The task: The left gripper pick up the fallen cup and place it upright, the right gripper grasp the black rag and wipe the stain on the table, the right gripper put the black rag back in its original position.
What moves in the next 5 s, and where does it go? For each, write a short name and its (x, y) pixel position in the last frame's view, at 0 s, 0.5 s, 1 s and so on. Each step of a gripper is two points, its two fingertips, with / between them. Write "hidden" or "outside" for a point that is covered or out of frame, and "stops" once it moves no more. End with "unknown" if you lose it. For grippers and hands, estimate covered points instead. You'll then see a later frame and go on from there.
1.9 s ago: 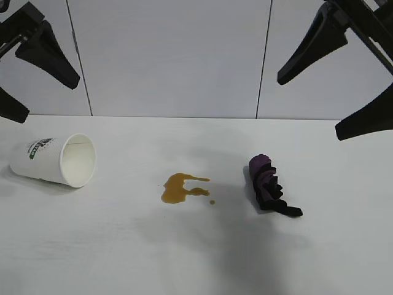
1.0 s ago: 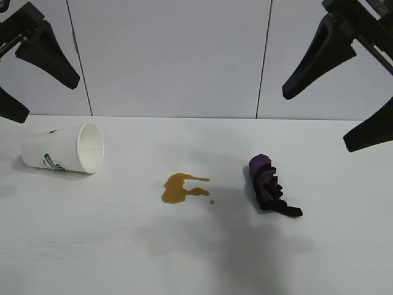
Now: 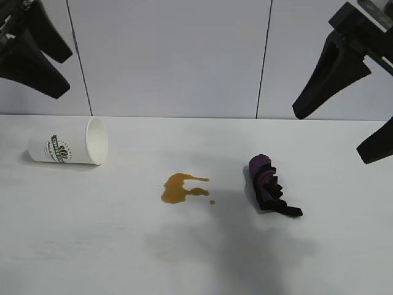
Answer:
white paper coffee cup: (69, 142) (66, 147) (62, 151) (63, 151) (63, 151) (63, 151) (63, 151) (62, 153) (60, 154) (65, 141) (82, 68)
left gripper: (63, 93)/(67, 58) (77, 120)/(85, 80) (83, 136)/(91, 93) (79, 129)/(84, 90) (71, 139)/(82, 97) (63, 155)/(82, 108) (66, 165)/(86, 119) (65, 179)/(85, 133) (67, 179)/(83, 140) (74, 163)/(85, 126) (102, 76)/(104, 55)
right gripper: (297, 114)/(362, 157) (296, 114)/(361, 158) (295, 114)/(360, 159) (295, 112)/(359, 156) (294, 111)/(358, 155) (294, 110)/(357, 154) (294, 110)/(357, 154) (293, 110)/(357, 154) (293, 109)/(357, 154) (293, 108)/(356, 153) (292, 106)/(355, 151)

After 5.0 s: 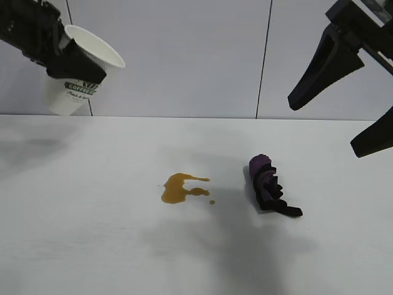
white paper coffee cup: (82, 69) (79, 62) (83, 110) (87, 156) (87, 168) (85, 170) stops
left gripper: (103, 78)/(106, 57) (96, 56)/(87, 44) (100, 108)/(93, 94) (104, 156)/(99, 140) (107, 165)/(98, 143) (107, 167)/(95, 143) (107, 172)/(92, 147) (101, 180)/(84, 152) (82, 179)/(71, 151) (62, 182)/(50, 156) (28, 116)/(13, 106)

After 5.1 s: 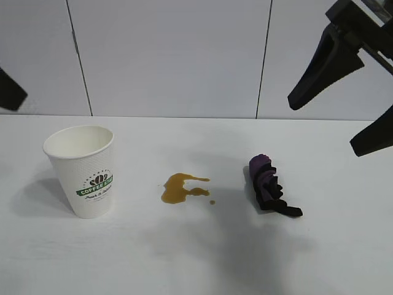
right gripper: (292, 105)/(354, 149) (292, 106)/(354, 149) (292, 106)/(354, 149) (292, 106)/(354, 149) (292, 106)/(354, 150) (292, 108)/(355, 152) (292, 109)/(355, 153) (293, 101)/(354, 140) (294, 100)/(353, 123) (260, 152)/(316, 159) (256, 168)/(303, 173)

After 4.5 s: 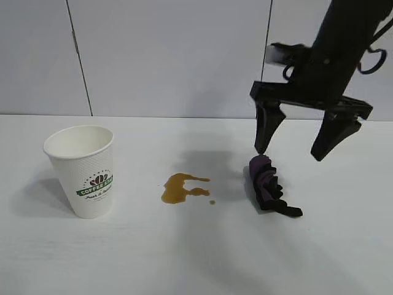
black and purple rag: (270, 186) (270, 186) (270, 186) (268, 175) (225, 178) (181, 181) (154, 181) (156, 184) (160, 185) (165, 184) (170, 183)
right gripper: (260, 152)/(317, 158) (257, 168)/(303, 172) (253, 184)/(289, 187) (261, 175)/(272, 174) (220, 178)/(230, 177) (177, 183)/(187, 181) (150, 183)/(160, 182) (152, 187)/(162, 185) (155, 188)/(165, 187) (160, 189)/(170, 187) (165, 189)/(175, 187)

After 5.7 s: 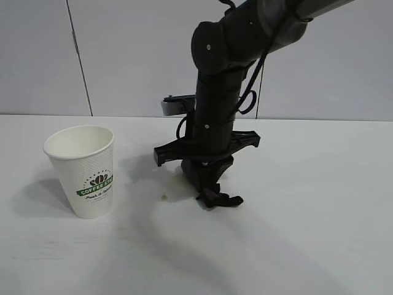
black and purple rag: (207, 184) (190, 186) (163, 191) (161, 194) (199, 191) (234, 188) (238, 187) stops
right gripper: (201, 192)/(212, 189) (183, 192)/(193, 191) (156, 196)/(166, 195) (153, 199)/(164, 198) (193, 195)/(203, 194) (228, 190)/(239, 189) (225, 188)/(249, 186) (215, 188)/(256, 185) (211, 160)/(261, 157) (230, 53)/(287, 58) outside

